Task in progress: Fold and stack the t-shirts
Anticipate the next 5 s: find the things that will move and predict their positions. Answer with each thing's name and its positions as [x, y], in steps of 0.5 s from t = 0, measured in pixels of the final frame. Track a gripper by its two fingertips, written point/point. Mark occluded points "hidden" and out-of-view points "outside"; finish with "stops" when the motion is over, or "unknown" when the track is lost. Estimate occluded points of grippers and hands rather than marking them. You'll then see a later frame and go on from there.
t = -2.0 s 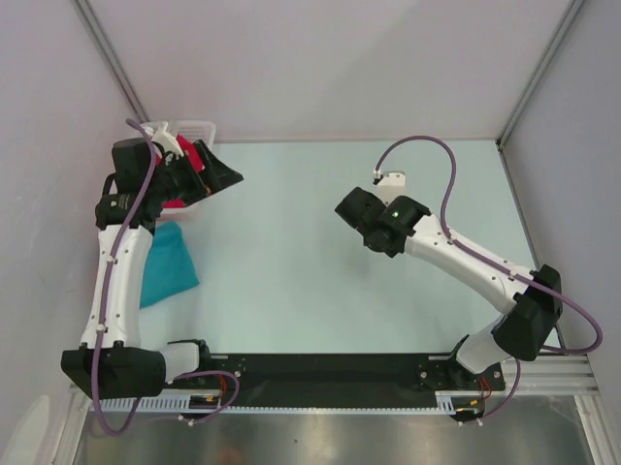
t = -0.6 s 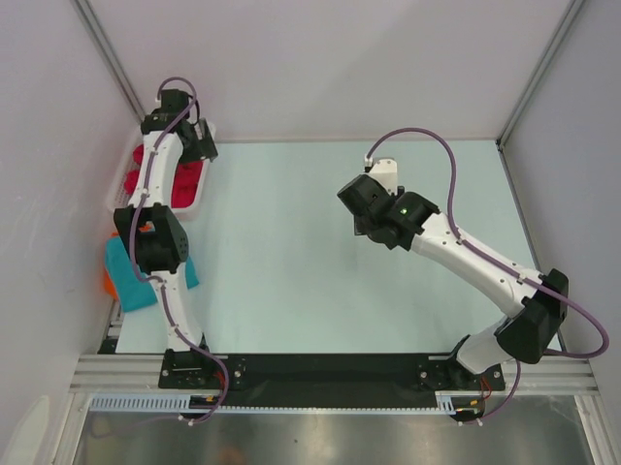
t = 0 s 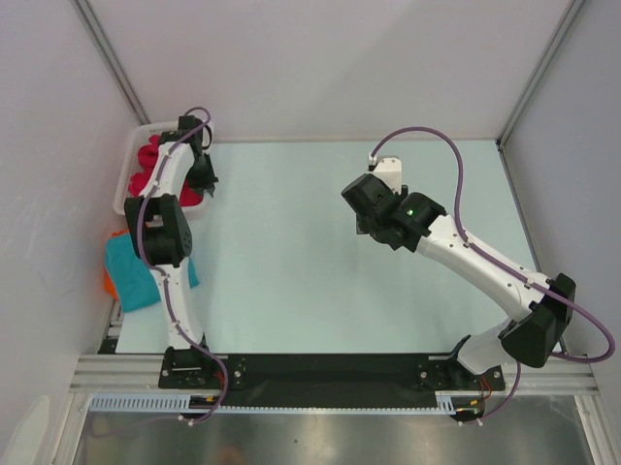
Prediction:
white plastic basket: [165, 171] [186, 175] [321, 186] [365, 197] [367, 207] [364, 211] stops
red t-shirt: [166, 180] [187, 184] [312, 197] [354, 209] [356, 219] [354, 224] [353, 224] [353, 224] [339, 190] [302, 174] [257, 186]
red t-shirt: [169, 166] [189, 169] [319, 180] [364, 190] [368, 201] [368, 207] [367, 207] [367, 207] [353, 191] [320, 185] [285, 194]
robot's left gripper: [210, 197]/[211, 197] [235, 200]/[237, 200] [353, 242]/[355, 243] [370, 244]/[376, 246] [361, 264]/[379, 267] [369, 237]/[394, 242] [327, 211]/[355, 213] [344, 220]/[345, 220] [342, 174]/[344, 174] [286, 142]/[288, 142] [241, 163]/[245, 162]
robot's right gripper: [369, 220]/[391, 220] [369, 222]/[390, 222] [370, 223]/[391, 223] [376, 224]/[396, 225] [378, 223]/[398, 224] [391, 208]/[412, 211] [405, 212]/[426, 215] [409, 216]/[429, 219] [406, 223]/[422, 225] [393, 228]/[408, 229] [387, 229]/[401, 230]

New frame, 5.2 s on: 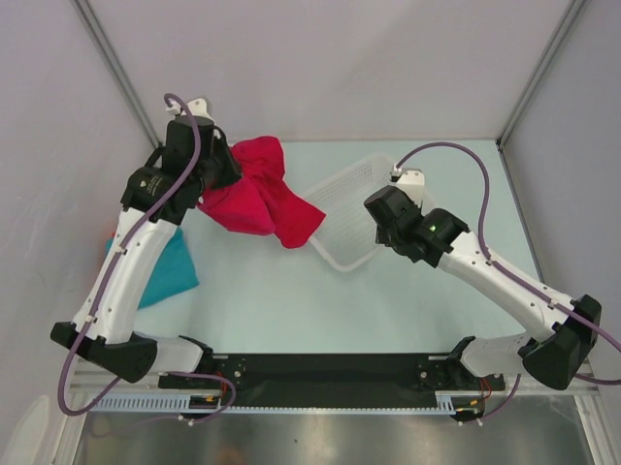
red t-shirt: [246, 192] [242, 217] [244, 238] [244, 238] [242, 204] [226, 165] [212, 210] [233, 224] [218, 226] [226, 247] [226, 247]
red t-shirt: [279, 199] [275, 219] stops
robot's left gripper: [233, 167]/[237, 166] [222, 174]/[252, 162] [233, 177]/[265, 164] [252, 223]/[281, 215] [261, 208]/[261, 208] [155, 115]/[155, 115] [226, 184]/[226, 184] [216, 191]/[216, 191] [196, 194]/[215, 182] [253, 203]/[282, 195] [274, 206]/[302, 201]

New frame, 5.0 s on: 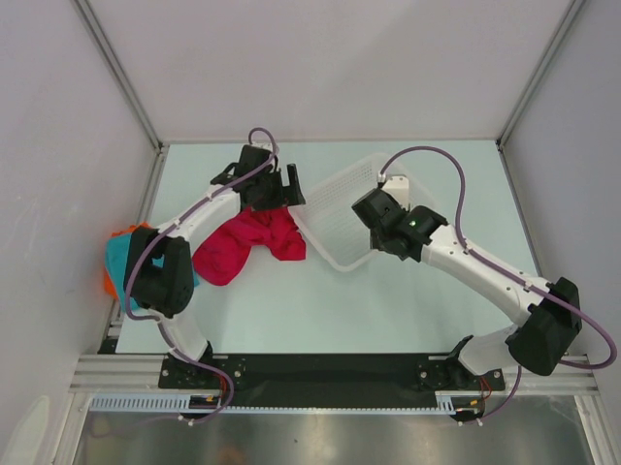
white plastic basket: [362, 210] [358, 209] [354, 207] [354, 207] [357, 207] [362, 208] [368, 209] [379, 217] stops
red t-shirt: [275, 223] [275, 223] [275, 223] [275, 223] [275, 223] [278, 219] [282, 214] [300, 181] [337, 176] [375, 186] [371, 220]
robot's left gripper: [275, 206]/[303, 201] [267, 204]/[295, 196] [259, 203]/[286, 191] [253, 202]/[280, 190] [253, 209]/[278, 195] [264, 217]/[285, 205] [296, 191]/[297, 191] [301, 142]/[302, 142] [369, 126]/[369, 126] [387, 121]/[387, 121] [363, 185]/[386, 182]
robot's right gripper: [382, 237]/[395, 237] [384, 238]/[397, 238] [384, 239]/[396, 238] [382, 239]/[393, 237] [380, 236]/[391, 235] [376, 233]/[387, 232] [374, 234]/[385, 233] [385, 229]/[395, 229] [403, 221]/[411, 222] [422, 221]/[428, 222] [413, 230]/[419, 231]

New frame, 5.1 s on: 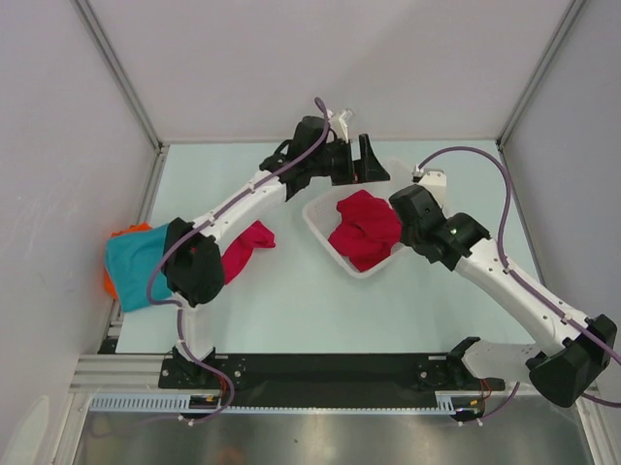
white plastic basket: [376, 217] [376, 217] [376, 219] [376, 221] [391, 217] [423, 207] [425, 205] [425, 205] [425, 205] [437, 215] [450, 226]
red t-shirt: [367, 230] [367, 230] [363, 230] [359, 231] [374, 226] [411, 215] [411, 215] [411, 215] [411, 215] [425, 228] [439, 242]
robot's left gripper: [364, 179]/[387, 176] [249, 142]/[273, 127] [227, 166]/[250, 150] [218, 167]/[241, 150] [210, 170]/[231, 152] [215, 176]/[235, 159] [210, 177]/[230, 159] [212, 178]/[233, 164] [217, 179]/[237, 166] stops
robot's right gripper: [411, 230]/[417, 230] [383, 239]/[394, 239] [315, 243]/[326, 240] [284, 238]/[295, 234] [303, 252]/[311, 250] [357, 262]/[366, 264] [323, 240]/[333, 241] [306, 201]/[315, 200] [345, 194]/[352, 195] [367, 226]/[375, 228] [373, 238]/[382, 240]

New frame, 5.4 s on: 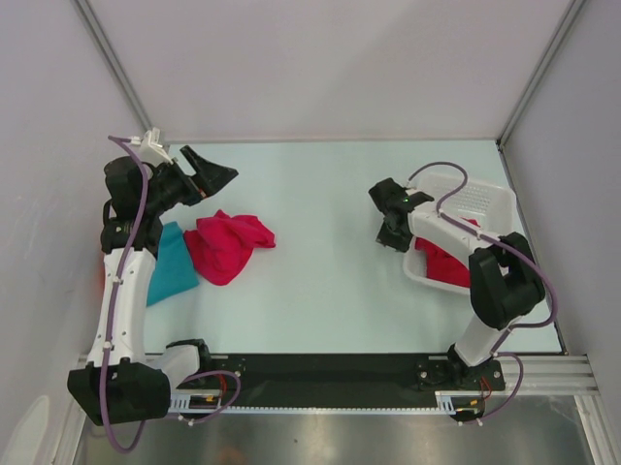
white plastic basket: [460, 233] [511, 238] [517, 237] [522, 236] stops
red t-shirt: [226, 247] [226, 247] [226, 247] [226, 247] [226, 247] [226, 247] [226, 247] [232, 242] [279, 229] [327, 227] [320, 237]
red t-shirt: [450, 253] [497, 254] [504, 253] [510, 253] stops
robot's left gripper: [215, 181]/[235, 171] [215, 181]/[235, 171] [215, 181]/[235, 171] [214, 182]/[234, 171] [212, 188]/[233, 177] [211, 218]/[234, 202] [220, 219]/[220, 218] [237, 208]/[237, 208] [327, 170]/[327, 170] [350, 147]/[350, 147] [317, 62]/[317, 62]
robot's right gripper: [388, 244]/[397, 248] [432, 248]/[440, 256] [451, 247]/[458, 255] [396, 219]/[407, 224] [302, 249]/[314, 249] [263, 249]/[276, 247] [260, 249]/[272, 247] [266, 251]/[277, 250] [346, 235]/[358, 236] [371, 221]/[383, 223] [372, 221]/[384, 224]

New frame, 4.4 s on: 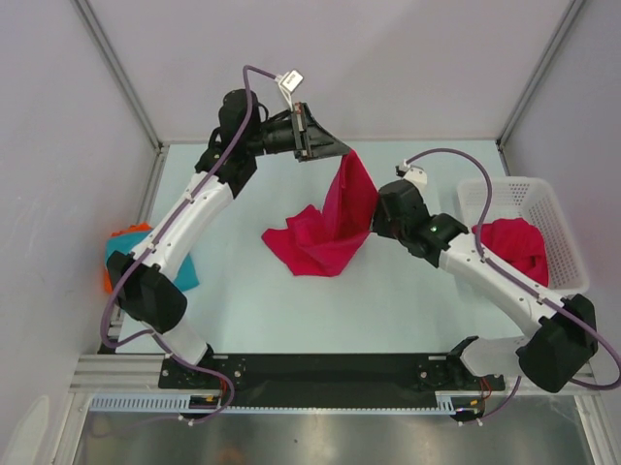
red t-shirt: [328, 226] [321, 235] [323, 240] [323, 240] [324, 242] [325, 241] [365, 222] [376, 244] stops
robot's left gripper: [350, 149]/[350, 149] [333, 80]/[333, 80] [288, 86]/[288, 86] [277, 196]/[289, 187] [237, 184]/[249, 173] [238, 185]/[251, 174] [245, 196]/[256, 184] [293, 222]/[305, 213] [315, 241]/[329, 232] [319, 242]/[333, 233] [333, 237]/[333, 237]
robot's right gripper: [372, 220]/[384, 222] [371, 221]/[383, 223] [364, 230]/[375, 232] [323, 243]/[336, 242] [312, 253]/[322, 251] [333, 232]/[333, 232] [438, 162]/[438, 162] [420, 193]/[420, 193] [423, 196]/[423, 196] [427, 196]/[427, 196] [434, 196]/[434, 196]

